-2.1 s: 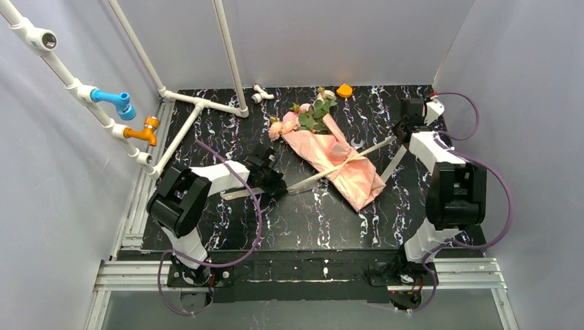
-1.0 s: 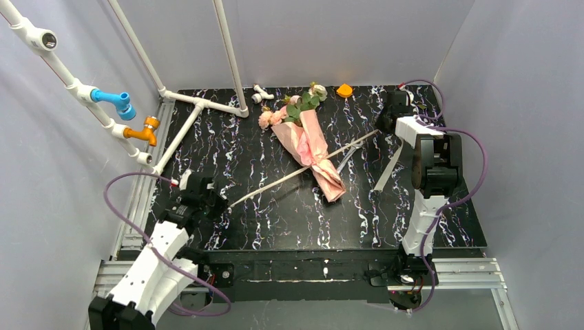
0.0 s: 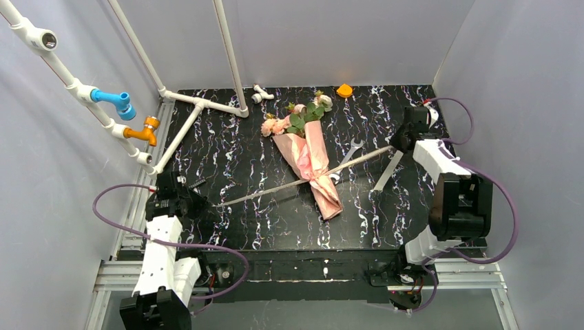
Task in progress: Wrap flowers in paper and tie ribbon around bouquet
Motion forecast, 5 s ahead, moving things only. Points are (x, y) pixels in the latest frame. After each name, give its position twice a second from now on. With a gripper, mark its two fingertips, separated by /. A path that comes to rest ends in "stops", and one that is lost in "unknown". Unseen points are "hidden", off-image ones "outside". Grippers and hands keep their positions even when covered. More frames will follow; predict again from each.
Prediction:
beige ribbon: (318, 176) (312, 179) (302, 183) (297, 184) stops
robot's left gripper: (209, 206)/(211, 203) (227, 205)/(238, 197) (278, 171)/(285, 169) (291, 162)/(298, 162) (293, 167)/(300, 169) (279, 188)/(285, 191) (276, 189)/(282, 191) (257, 189)/(264, 192) (253, 190)/(260, 194) stops
robot's right gripper: (395, 143)/(398, 145) (348, 150)/(364, 154) (325, 184)/(330, 184) (323, 177)/(344, 177) (368, 166)/(384, 175) (370, 162)/(381, 169) (364, 167)/(376, 175) (355, 169)/(366, 176) (350, 166)/(362, 175) (350, 171)/(358, 178) (359, 170)/(360, 171)

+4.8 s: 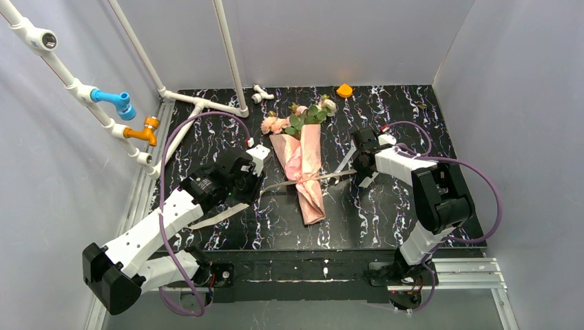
beige ribbon: (293, 184) (292, 184) (290, 184) (284, 185) (281, 186) (279, 186) (279, 185) (282, 183) (281, 184) (281, 185) (286, 182)
robot's left gripper: (252, 191)/(259, 195) (252, 191)/(257, 194) (251, 190)/(256, 193) (249, 189)/(255, 192) (246, 188)/(252, 191) (236, 188)/(252, 192) (223, 201)/(250, 198) (207, 222)/(230, 206) (203, 233)/(211, 215) (207, 227)/(210, 216) (216, 214)/(217, 213)
robot's right gripper: (361, 170)/(361, 171) (363, 169)/(363, 169) (337, 159)/(337, 159) (292, 164)/(292, 164) (277, 171)/(277, 171) (275, 174)/(283, 175) (272, 168)/(288, 167) (268, 162)/(283, 159) (280, 174)/(295, 170) (283, 174)/(297, 171) (285, 168)/(300, 165)

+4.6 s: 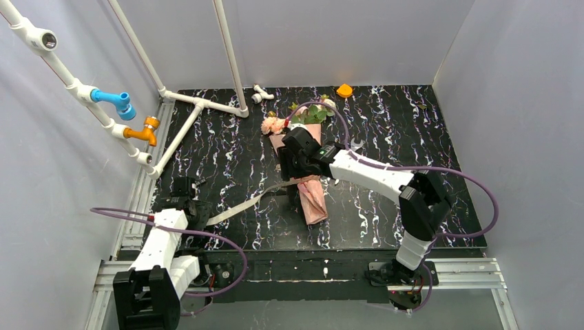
beige ribbon: (281, 185) (286, 182) (298, 174) (298, 171) (299, 169) (305, 163) stops
robot's left gripper: (206, 231)/(210, 215) (214, 215)/(215, 214) (240, 199)/(241, 198) (269, 197)/(270, 196) (302, 146)/(303, 146) (323, 117)/(324, 117) (330, 110)/(331, 109) (329, 99)/(330, 98) (329, 97)/(329, 96) (323, 107)/(325, 105) (297, 119)/(308, 111)
robot's right gripper: (283, 175)/(297, 172) (283, 170)/(298, 167) (303, 148)/(319, 147) (313, 148)/(328, 146) (315, 160)/(327, 154) (306, 174)/(314, 164) (308, 176)/(314, 167) (308, 169)/(311, 165) (307, 166)/(307, 166) stops

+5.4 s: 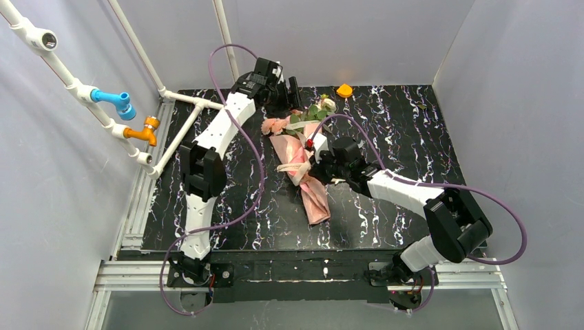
beige ribbon: (306, 161) (306, 161) (310, 166) (313, 169) (313, 169) (315, 171) (320, 177) (327, 180) (332, 181) stops
robot's left gripper: (287, 116)/(305, 109) (268, 131)/(286, 144) (289, 141)/(292, 165) (311, 162)/(310, 178) (311, 160)/(311, 174) (312, 169)/(312, 173) (313, 172)/(313, 173) (315, 174)/(315, 175) (315, 177)/(316, 177) (319, 175)/(320, 175) (321, 174)/(322, 174)
robot's right gripper: (308, 172)/(308, 172) (310, 173)/(310, 173) (310, 173)/(310, 173) (311, 170)/(311, 170) (313, 171)/(313, 171) (313, 170)/(313, 170) (315, 168)/(317, 166) (320, 176)/(330, 166) (324, 195)/(330, 190) (317, 191)/(322, 186) (320, 191)/(325, 187)

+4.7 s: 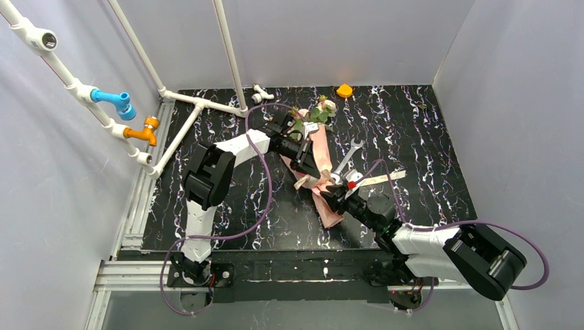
robot's left gripper: (320, 177)/(320, 176) (325, 181)/(326, 180) (324, 167)/(324, 166) (319, 168)/(319, 167) (318, 168)/(318, 167) (317, 167)/(318, 166) (318, 166)/(318, 166) (318, 166)/(318, 165) (318, 166)/(318, 166) (314, 168)/(317, 166) (307, 158)/(314, 157)
robot's right gripper: (320, 190)/(325, 186) (321, 190)/(326, 186) (320, 193)/(325, 188) (318, 184)/(321, 181) (318, 179)/(325, 173) (314, 172)/(319, 168) (314, 176)/(318, 173) (314, 175)/(318, 171) (316, 172)/(316, 172) (319, 170)/(319, 170) (320, 174)/(320, 174)

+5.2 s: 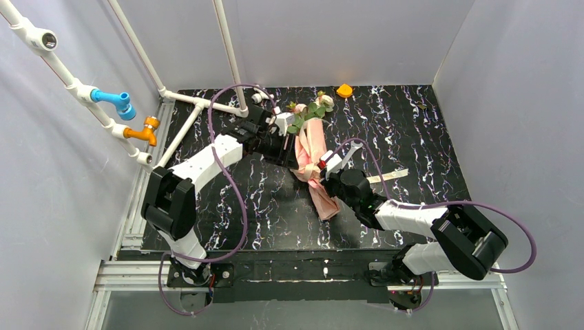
bouquet in pink paper: (307, 152) (307, 152) (307, 152) (307, 152) (303, 153) (295, 156) stops
beige ribbon: (330, 174) (330, 174) (326, 175) (322, 176) (316, 177) (304, 180) (297, 181) stops
robot's left gripper: (289, 165)/(298, 167) (294, 170)/(298, 171) (290, 171)/(291, 171) (277, 185)/(278, 185) (264, 187)/(266, 187) (245, 189)/(247, 188) stops
robot's right gripper: (321, 174)/(321, 174) (321, 174)/(321, 174) (331, 172)/(331, 172) (346, 171)/(346, 171) (360, 163)/(360, 163) (364, 161)/(364, 161) (321, 179)/(335, 174) (314, 193)/(326, 187) (318, 189)/(331, 183) (323, 188)/(323, 188) (335, 179)/(335, 179)

